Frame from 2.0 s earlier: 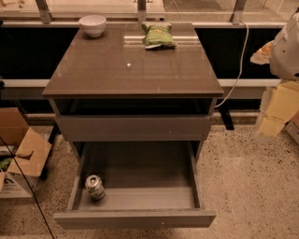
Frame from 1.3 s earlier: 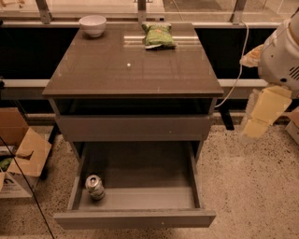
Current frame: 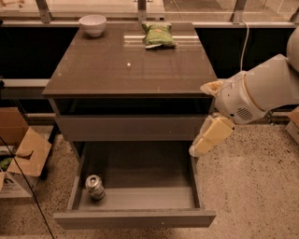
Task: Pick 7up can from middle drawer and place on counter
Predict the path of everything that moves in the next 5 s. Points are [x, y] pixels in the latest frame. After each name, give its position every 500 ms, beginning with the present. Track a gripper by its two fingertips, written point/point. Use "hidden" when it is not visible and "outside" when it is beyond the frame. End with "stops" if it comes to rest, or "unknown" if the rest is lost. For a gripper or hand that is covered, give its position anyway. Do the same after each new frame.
robot gripper with yellow fingers: [192, 153]/[201, 88] [184, 159]/[194, 95] [168, 171]/[178, 111] [156, 180]/[167, 126] [146, 189]/[158, 144] [143, 192]/[154, 147] [134, 196]/[145, 153] [123, 199]/[134, 158] [112, 201]/[123, 163] [101, 202]/[115, 165] [92, 202]/[107, 167]

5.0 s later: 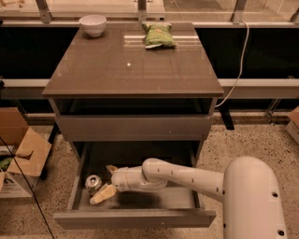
silver-green 7up can: [95, 187] [95, 187] [95, 187] [109, 182] [125, 172] [140, 156] [155, 136] [160, 110] [165, 84] [162, 83] [160, 77]
robot gripper with yellow fingers: [92, 202]/[107, 167] [86, 196]/[96, 172] [85, 190]/[93, 175] [99, 185]/[107, 169] [114, 175]/[121, 159] [130, 161]/[135, 141] [146, 141]/[149, 120] [149, 115]/[153, 92] [153, 89]/[156, 63] [149, 88]/[153, 63] [148, 80]/[153, 56]

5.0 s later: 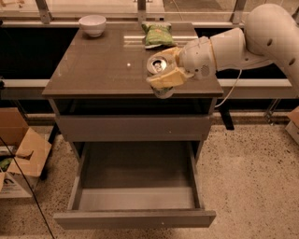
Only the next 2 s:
silver-green 7up can: [160, 77] [162, 67] [168, 58] [173, 56] [175, 63]
robot gripper with yellow fingers: [148, 80]/[153, 56] [150, 67]/[157, 47] [155, 54]/[164, 39] [158, 51]/[169, 37] [160, 57]/[171, 44]

